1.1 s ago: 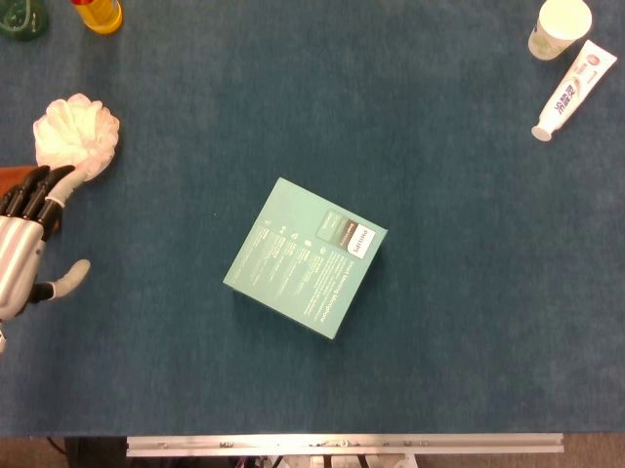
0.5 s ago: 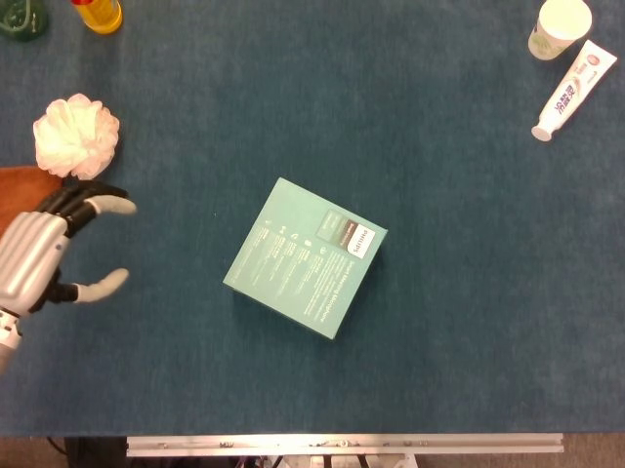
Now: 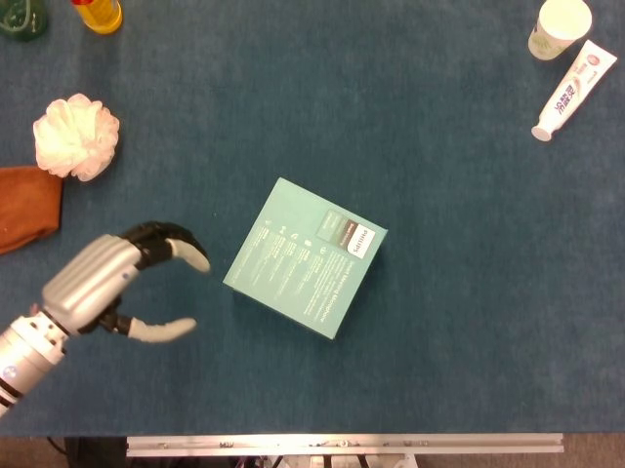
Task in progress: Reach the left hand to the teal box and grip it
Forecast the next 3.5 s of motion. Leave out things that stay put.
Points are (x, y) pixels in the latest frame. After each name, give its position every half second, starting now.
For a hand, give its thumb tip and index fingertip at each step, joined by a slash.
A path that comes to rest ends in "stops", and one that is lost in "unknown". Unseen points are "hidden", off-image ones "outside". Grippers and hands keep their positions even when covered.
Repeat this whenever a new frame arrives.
five-fingered robot hand: (193, 323)/(208, 269) (241, 344)/(260, 293) (274, 336)/(293, 294) (287, 332)/(305, 295) (290, 339)/(309, 300) (293, 350)/(313, 311) stops

